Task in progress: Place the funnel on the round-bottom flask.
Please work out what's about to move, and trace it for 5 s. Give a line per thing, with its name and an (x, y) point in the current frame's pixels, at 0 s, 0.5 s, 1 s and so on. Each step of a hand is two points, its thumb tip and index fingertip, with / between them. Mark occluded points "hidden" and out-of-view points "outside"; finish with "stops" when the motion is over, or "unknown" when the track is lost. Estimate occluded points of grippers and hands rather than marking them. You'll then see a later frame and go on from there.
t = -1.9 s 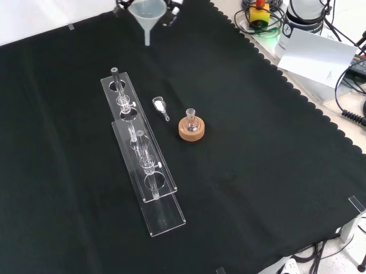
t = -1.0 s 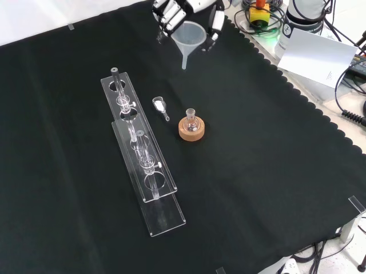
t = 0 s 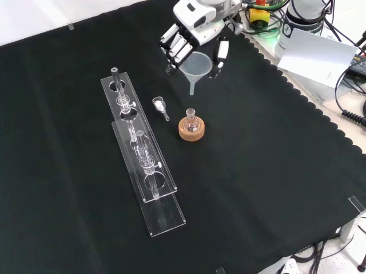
translucent plastic funnel: (195, 68) (197, 75) (196, 80) (195, 84) (193, 87) (193, 88) (192, 88) (192, 89) (192, 90) (192, 87) (194, 87)
white five-fingered robot hand: (212, 77)/(169, 71) (214, 83)/(171, 79) (212, 87)/(170, 83) (211, 91)/(169, 88) (209, 94)/(168, 92) (208, 95)/(167, 93) (207, 94)/(166, 93) (207, 95)/(166, 94) (207, 96)/(167, 95) (207, 93)/(166, 91) (209, 93)/(168, 91)

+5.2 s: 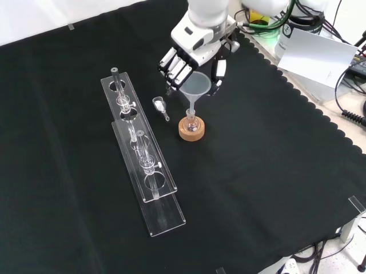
translucent plastic funnel: (194, 87) (187, 88) (192, 85) (193, 83) (192, 82) (190, 82) stops
white five-fingered robot hand: (210, 94)/(169, 92) (202, 93)/(162, 91) (206, 90)/(166, 88) (208, 89)/(168, 86) (206, 88)/(166, 86) (205, 87)/(164, 86) (205, 90)/(165, 89) (205, 91)/(165, 91) (205, 92)/(165, 92) stops

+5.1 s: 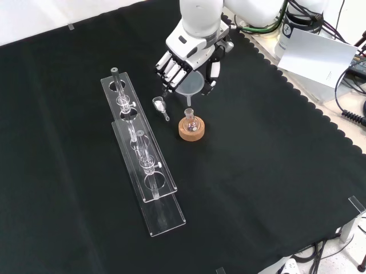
translucent plastic funnel: (189, 84) (194, 86) (194, 86) (193, 86) (192, 87) (192, 89) (191, 92) (191, 94) (192, 95) (192, 98) (190, 100)
white five-fingered robot hand: (204, 94)/(165, 95) (209, 95)/(170, 96) (208, 95)/(170, 97) (208, 96)/(169, 97) (207, 96)/(168, 97) (207, 98)/(168, 100) (206, 100)/(167, 102) (206, 102)/(167, 104) (207, 103)/(168, 106) (208, 106)/(169, 108) (210, 105)/(169, 107)

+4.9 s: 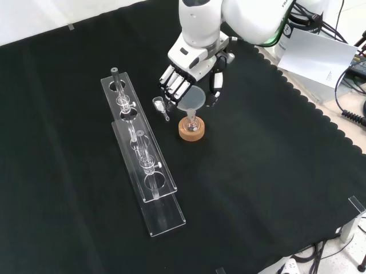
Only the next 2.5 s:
white five-fingered robot hand: (209, 106)/(169, 108) (215, 103)/(169, 103) (213, 95)/(166, 91) (208, 78)/(162, 70) (201, 60)/(156, 48) (197, 50)/(152, 35)

